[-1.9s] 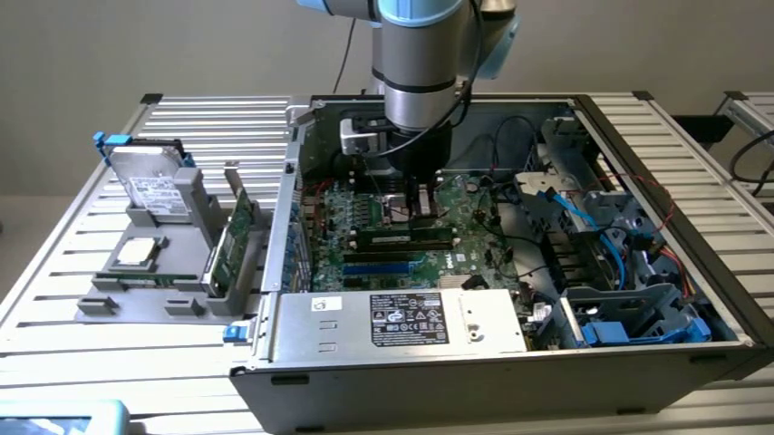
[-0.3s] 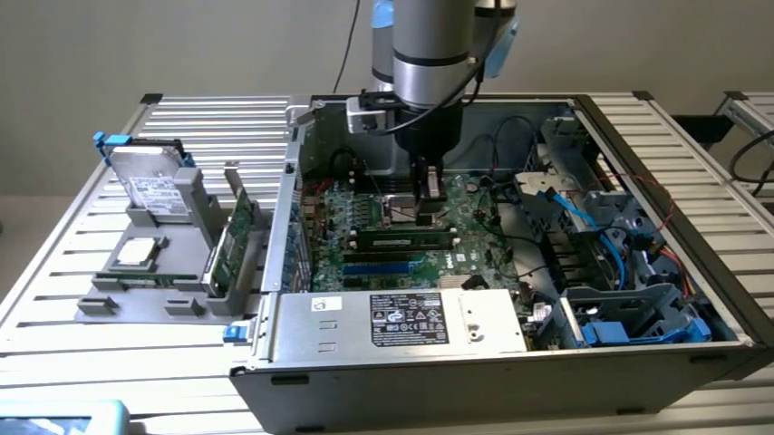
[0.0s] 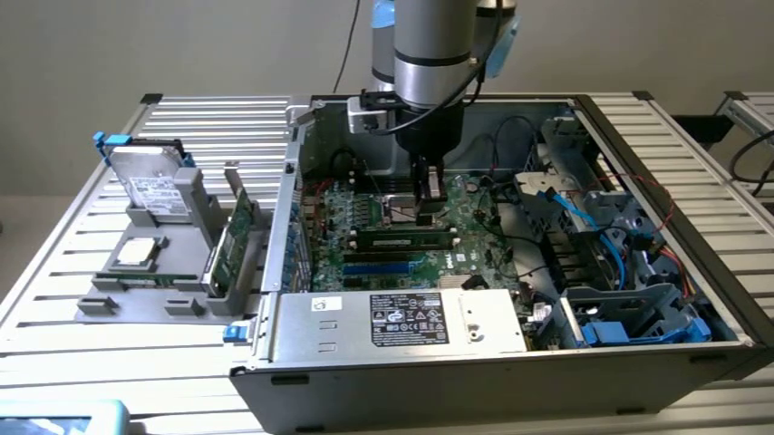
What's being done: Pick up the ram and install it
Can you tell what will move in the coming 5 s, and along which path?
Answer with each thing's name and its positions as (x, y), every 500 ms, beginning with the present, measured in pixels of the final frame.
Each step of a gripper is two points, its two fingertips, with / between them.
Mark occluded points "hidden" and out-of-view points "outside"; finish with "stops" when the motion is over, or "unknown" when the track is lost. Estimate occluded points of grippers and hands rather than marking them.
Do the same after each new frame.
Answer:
gripper: (422, 219)/(423, 225) (422, 219)/(423, 225) (422, 219)/(423, 225) (423, 222)/(423, 222) (426, 222)/(426, 222) (429, 223)/(429, 223) (434, 226)/(434, 226) (434, 229)/(435, 229) stops

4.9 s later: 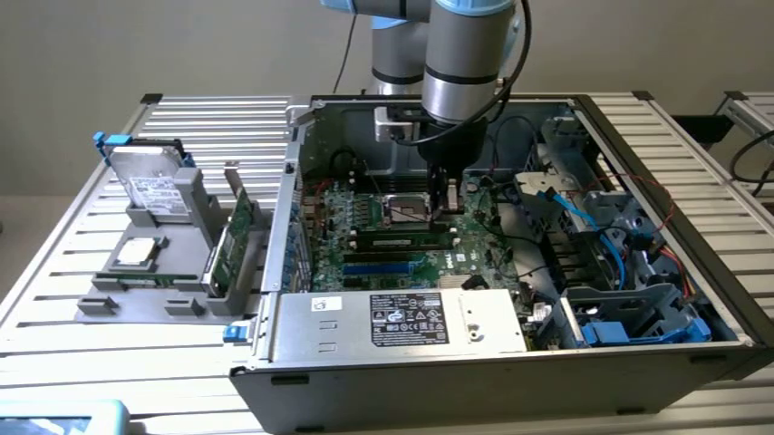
gripper: (436, 232)/(436, 232) (436, 232)/(436, 233) (436, 233)/(436, 233) (436, 234)/(436, 235) (435, 235)/(435, 235) (435, 235)/(435, 236) (432, 234)/(432, 234) (424, 233)/(424, 233) (414, 233)/(414, 234) (399, 233)/(399, 233) (394, 230)/(394, 231)

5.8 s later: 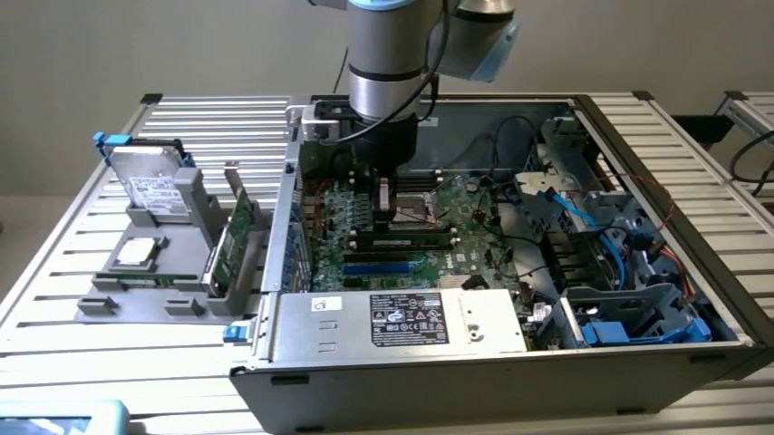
gripper: (379, 232)/(379, 232) (378, 235)/(378, 235) (377, 236)/(377, 236) (377, 237)/(377, 237) (377, 237)/(377, 238) (378, 231)/(378, 231) (385, 226)/(385, 227) (393, 226)/(393, 226) (402, 225)/(402, 225) (410, 225)/(410, 225) (414, 225)/(414, 225)

